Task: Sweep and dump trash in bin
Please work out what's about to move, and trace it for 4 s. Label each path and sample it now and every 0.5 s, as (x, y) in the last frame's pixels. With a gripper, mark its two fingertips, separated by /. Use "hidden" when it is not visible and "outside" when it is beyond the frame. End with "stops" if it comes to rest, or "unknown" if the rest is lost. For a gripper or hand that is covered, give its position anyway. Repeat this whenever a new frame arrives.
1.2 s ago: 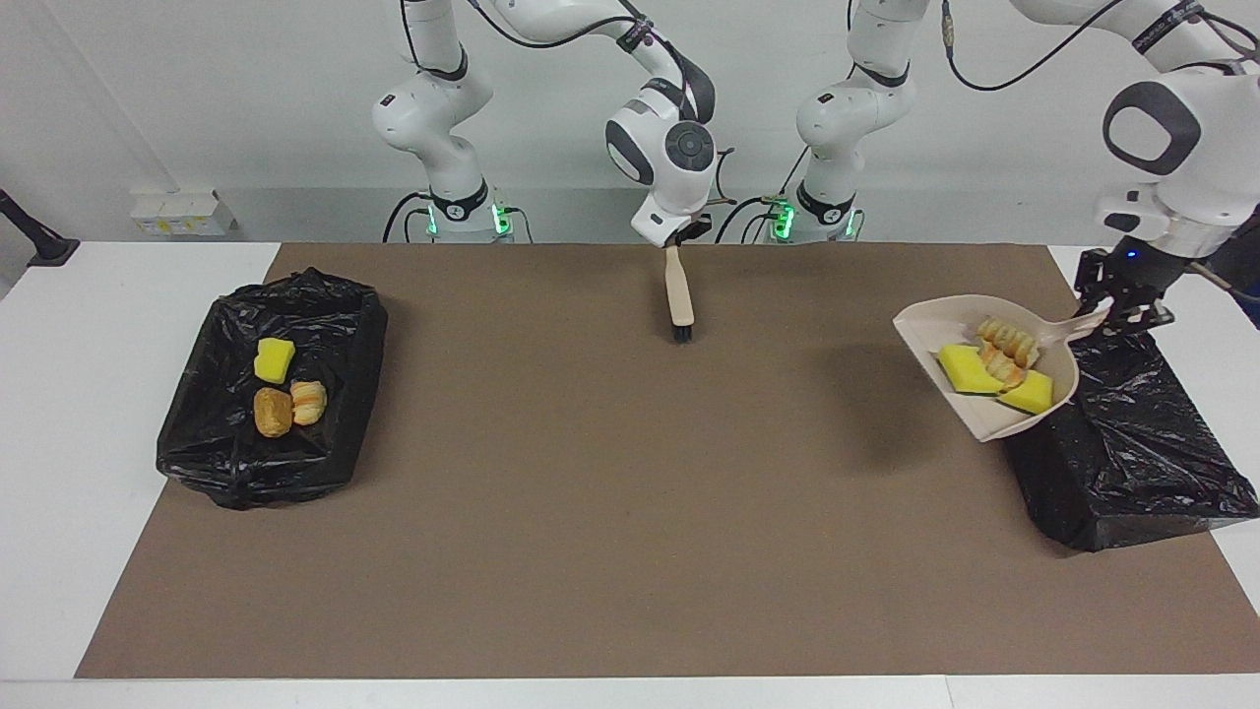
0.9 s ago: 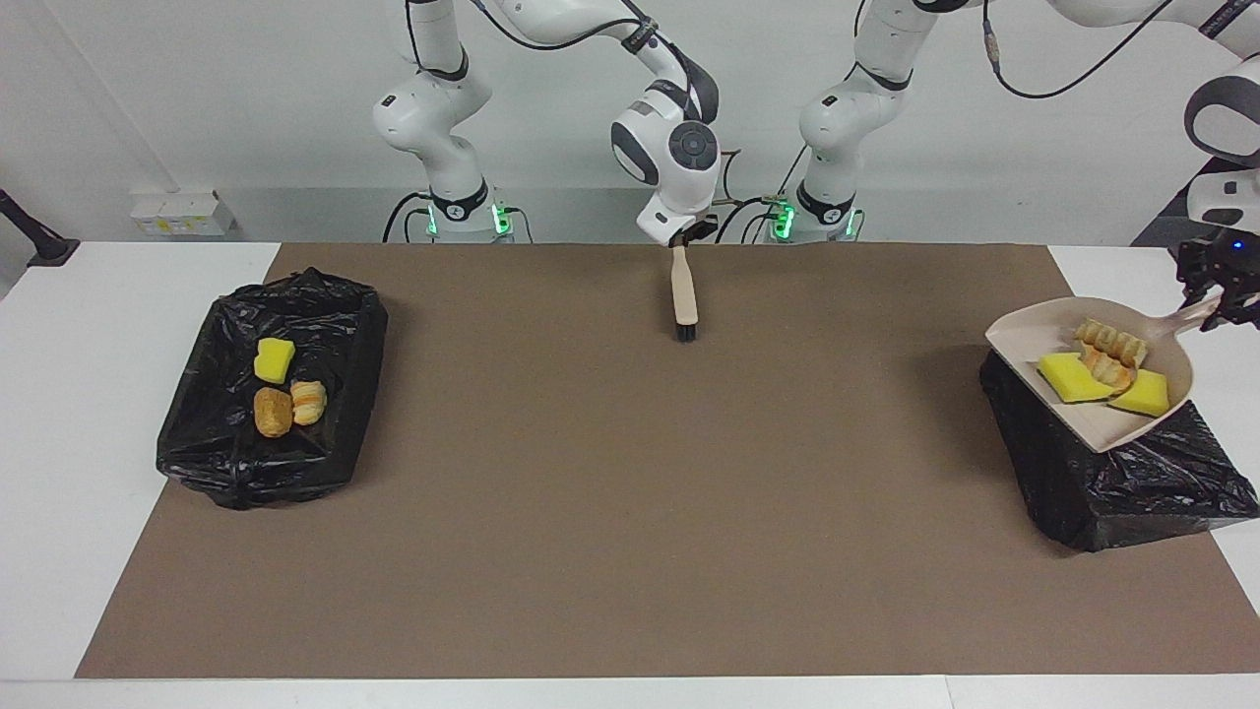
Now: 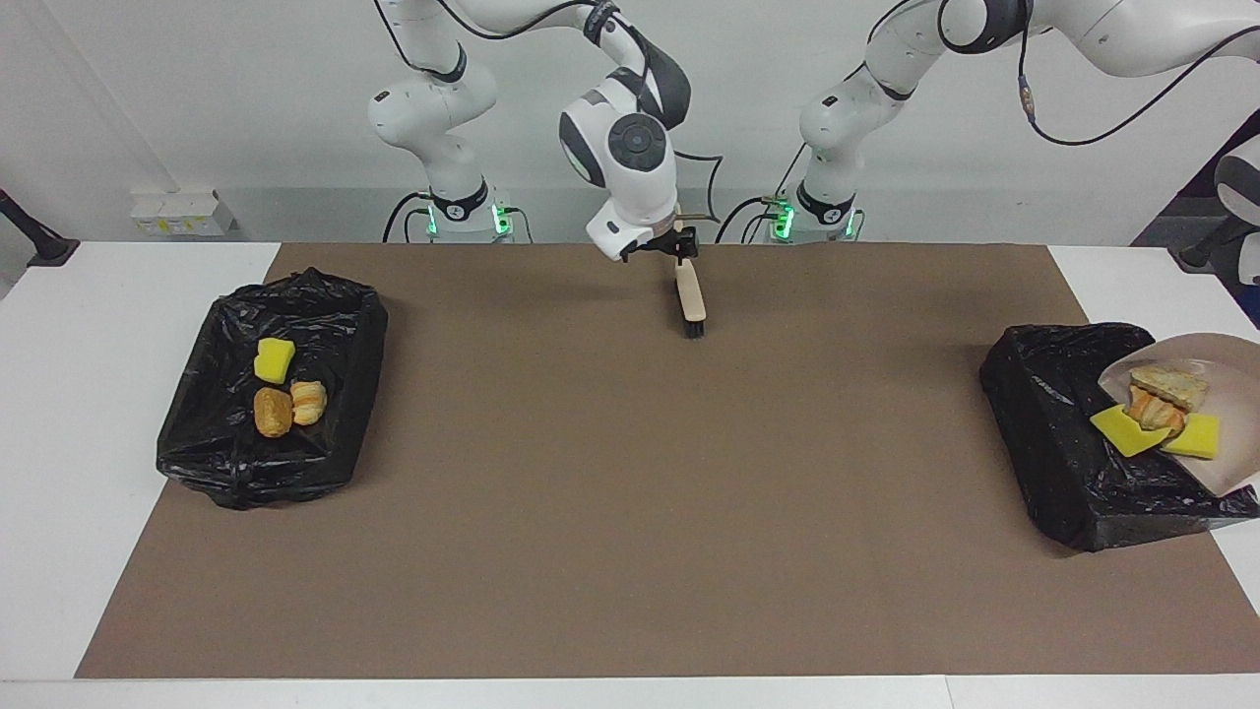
beige dustpan: (1195, 410) (1218, 368) (1193, 363) (1036, 402) (856, 443) (724, 445) (686, 439) (678, 432) (677, 431)
yellow sponge piece: (1191, 435) (1171, 418) hidden (1177, 416) stops
pale ridged pastry: (1169, 384) (1107, 369) (1116, 368) stops
small golden croissant: (1156, 412) (1124, 406) stops
robot's left gripper: outside outside outside (1143, 325)/(1160, 342) (905, 361)/(924, 372) (753, 357)/(772, 363) (690, 358)/(709, 361) (677, 362)/(702, 366) (728, 355)/(785, 361)
robot's right gripper: (626, 260)/(677, 262) (513, 308)/(567, 309) (443, 317)/(502, 319) (335, 320)/(401, 316) (265, 279)/(335, 279) (290, 263)/(360, 265) (291, 263)/(362, 264) stops

